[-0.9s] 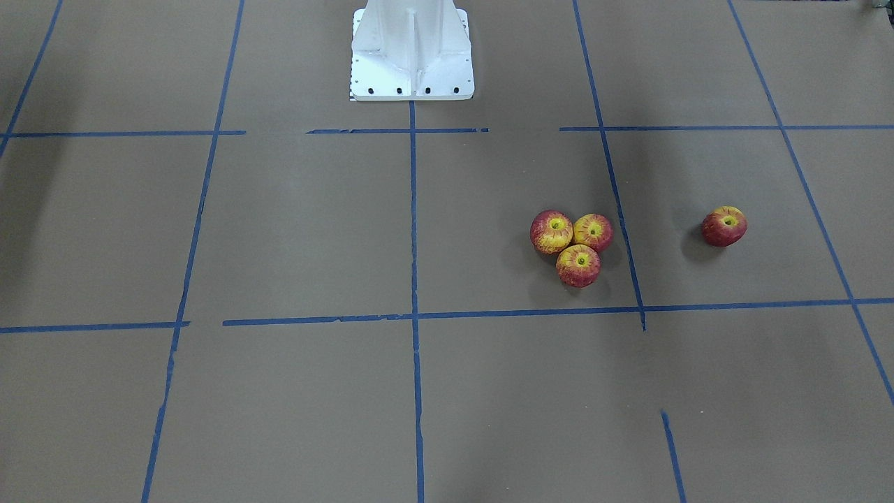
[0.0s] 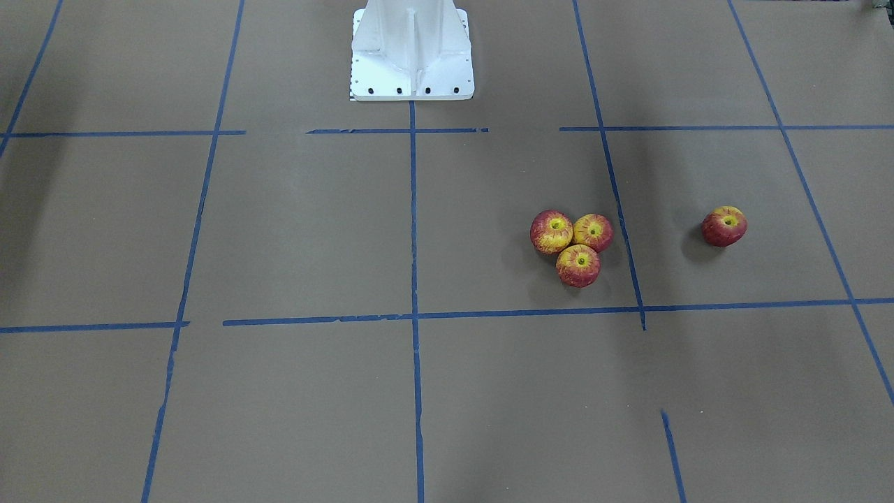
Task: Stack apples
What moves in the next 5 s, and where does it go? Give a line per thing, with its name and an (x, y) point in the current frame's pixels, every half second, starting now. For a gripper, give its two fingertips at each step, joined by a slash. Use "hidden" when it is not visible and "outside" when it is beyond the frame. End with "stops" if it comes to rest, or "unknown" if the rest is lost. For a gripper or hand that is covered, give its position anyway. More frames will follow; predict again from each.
red apple: (724, 226) (724, 226) (724, 226) (724, 226) (724, 226) (724, 226) (712, 222) (699, 217) (669, 219) (627, 225) (595, 229)
black robot gripper: outside outside outside outside (728, 217)/(779, 221) (708, 226)/(755, 229) (693, 225)/(740, 225) (678, 222)/(727, 218) (648, 223)/(696, 218) (606, 227)/(653, 223) (574, 231)/(621, 227)

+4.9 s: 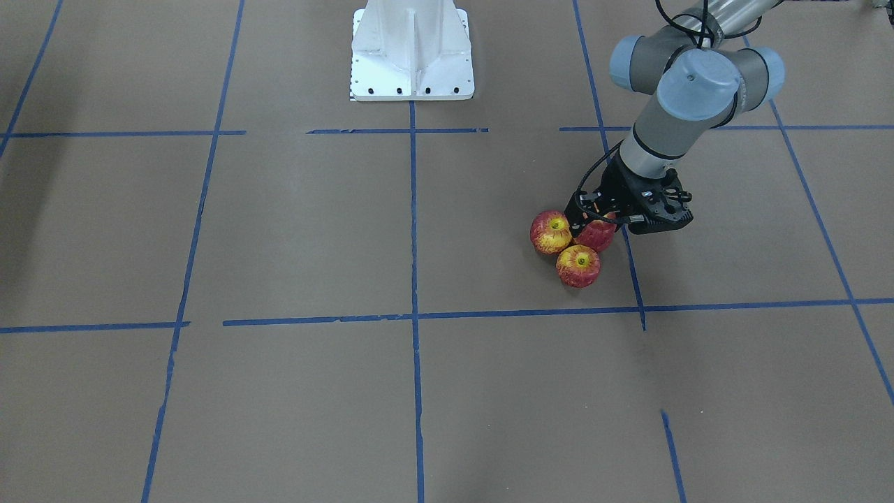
black robot gripper: (576, 231)/(622, 226) (570, 231)/(618, 228) (565, 232)/(614, 229) (615, 224)/(671, 221) (687, 214)/(751, 210) outside outside outside outside outside outside

